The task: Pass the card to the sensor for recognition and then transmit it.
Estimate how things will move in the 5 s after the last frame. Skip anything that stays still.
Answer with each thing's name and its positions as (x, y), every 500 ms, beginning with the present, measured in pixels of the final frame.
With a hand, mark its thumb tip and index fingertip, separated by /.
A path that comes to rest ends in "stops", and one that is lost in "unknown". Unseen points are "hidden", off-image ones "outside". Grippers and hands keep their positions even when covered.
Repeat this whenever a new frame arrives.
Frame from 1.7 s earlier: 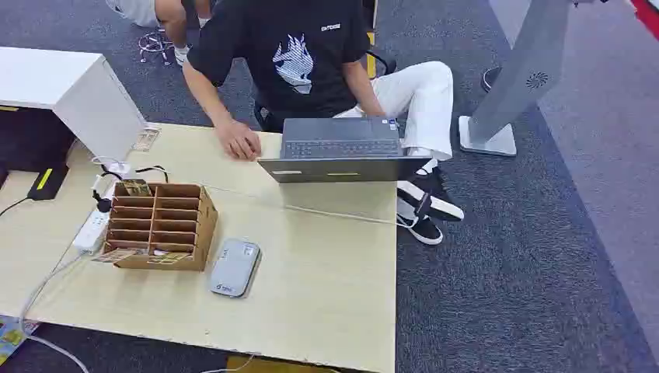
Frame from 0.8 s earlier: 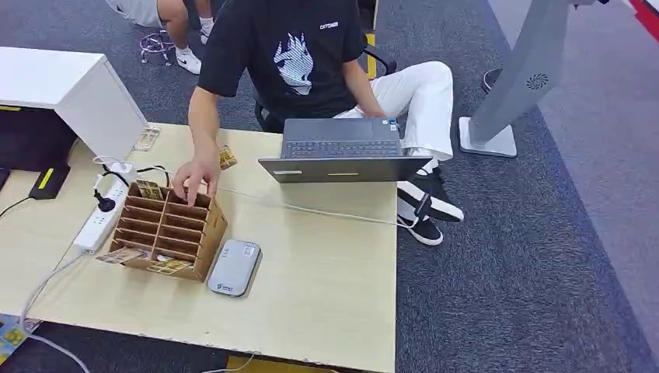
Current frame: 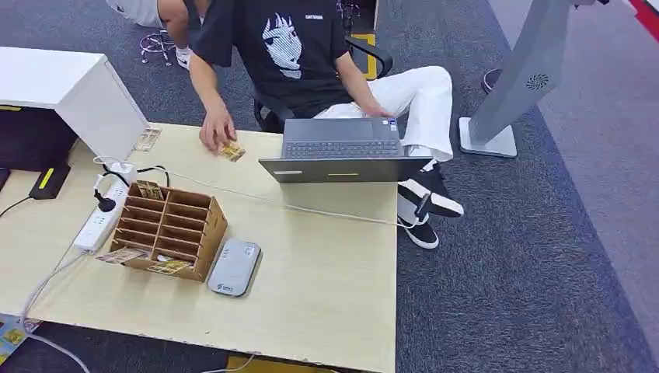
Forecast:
yellow printed card: (231, 150) (211, 138) (191, 129) (168, 133) (150, 142) (160, 137) (169, 126) (177, 133) (211, 188) (240, 238) (223, 256)
gray robot hand: outside outside outside outside (147, 178)/(86, 128) (168, 152)/(143, 112) (170, 138)/(163, 116) (175, 142)/(174, 132) (216, 192)/(216, 182) (243, 241)/(243, 233) (225, 259)/(224, 250)
human hand on the left: (234, 139)/(226, 146) (215, 132)/(206, 138) (193, 126)/(186, 132) (161, 130)/(165, 136) (140, 135)/(149, 144) (155, 126)/(161, 135) (171, 112)/(173, 121) (197, 110)/(191, 119) (229, 136)/(222, 140) stops
human hand on the right: (377, 114)/(391, 120) (373, 116)/(384, 121) (369, 117)/(379, 123) stops

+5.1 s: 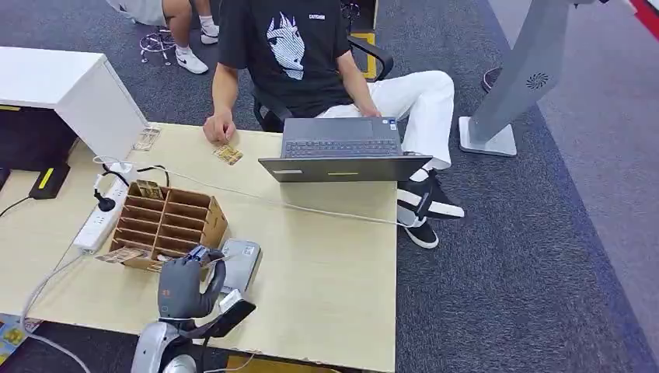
yellow printed card: (218, 261) (192, 270) (189, 272) (194, 266) (207, 256) (217, 246) (204, 247) (211, 260) (214, 268) (214, 274) (203, 265)
yellow printed card: (169, 266) (144, 262) (141, 260) (141, 260) (142, 259) (143, 259) hidden (155, 257) stops
wooden slotted organizer: (167, 231) (158, 224) stops
gray card reader: (235, 268) (235, 268) (235, 268) (235, 268) (235, 268) (235, 268) (235, 268) (235, 268) (235, 268) (246, 271) (261, 274)
gray robot hand: (220, 263)/(219, 254) (193, 273)/(192, 265) (188, 276)/(188, 268) (194, 270)/(193, 262) (206, 263)/(206, 253) (214, 255)/(214, 244) (204, 253)/(204, 244) (209, 265)/(210, 257) (212, 271)/(213, 263) (213, 277)/(215, 268) (202, 271)/(202, 261)
human hand on the left: (230, 136)/(223, 141) (230, 136)/(223, 141) (202, 138)/(197, 144) (147, 213)/(131, 229) (166, 211)/(148, 228) (197, 189)/(180, 203) (203, 179)/(193, 187) (218, 170)/(210, 178) (221, 174)/(215, 182) stops

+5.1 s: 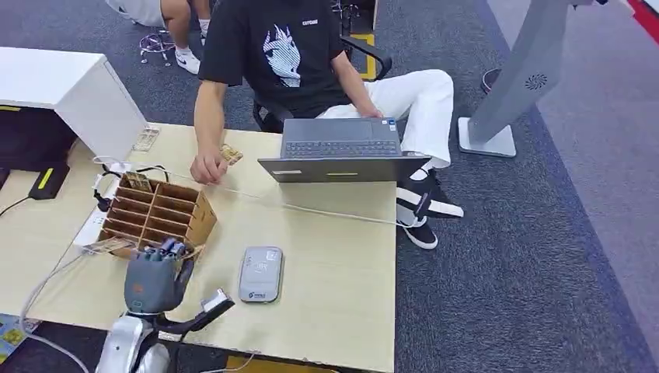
yellow printed card: (191, 252) (112, 199) (72, 163) (82, 161) (129, 124) (220, 162) stops
yellow printed card: (155, 258) (155, 258) (155, 258) (155, 258) (155, 258) (155, 258) hidden hidden hidden (172, 259) (172, 259)
gray card reader: (261, 274) (261, 274) (261, 274) (261, 274) (261, 274) (261, 274) (261, 274) (256, 272) (252, 270) stops
gray robot hand: (189, 261)/(188, 248) (117, 205)/(113, 193) (77, 169)/(72, 158) (83, 169)/(79, 157) (98, 167)/(70, 133) (117, 173)/(62, 121) (212, 227)/(194, 155) (190, 257)/(179, 186) (167, 288)/(163, 218) (145, 318)/(148, 249) (150, 310)/(150, 244)
human hand on the left: (222, 173)/(216, 182) (141, 150)/(134, 180) (88, 139)/(75, 166) (89, 145)/(70, 156) (113, 117)/(113, 127) (218, 150)/(212, 162) (263, 252)/(244, 261) (242, 228)/(222, 234) (221, 204)/(201, 207) (201, 179)/(179, 180) (217, 177)/(201, 180)

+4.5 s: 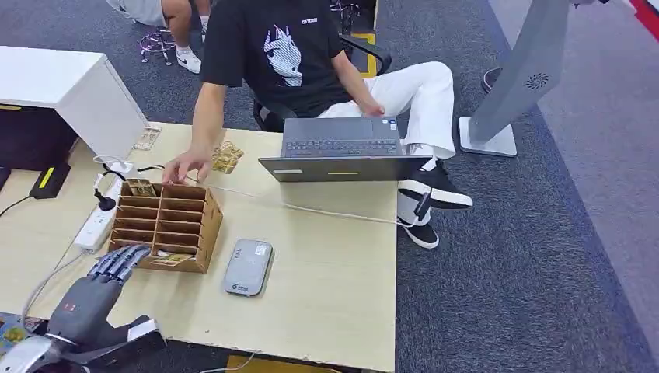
yellow printed card: (172, 259) (172, 259) (172, 259) (172, 259) (172, 259) (172, 259) (172, 259) (172, 260) (168, 267) (138, 231) (82, 191)
gray robot hand: (145, 318)/(148, 249) (150, 310)/(150, 244) (155, 303)/(151, 238) (160, 295)/(152, 232) (165, 294)/(159, 232) (170, 294)/(165, 233) (172, 288)/(168, 240) (168, 274)/(167, 257) (167, 269)/(169, 258) (129, 235)/(130, 226) (70, 202)/(73, 192)
human hand on the left: (201, 179)/(179, 180) (217, 177)/(201, 180) (233, 175)/(223, 180) (249, 173)/(245, 180) (250, 174)/(245, 181) (250, 174)/(246, 181) (248, 173)/(243, 181) (241, 171)/(236, 179) (245, 172)/(240, 180) (227, 158)/(220, 166) (108, 143)/(89, 177)
bystander's hand: outside outside outside outside outside outside (118, 33)/(114, 40) (134, 34)/(130, 40) stops

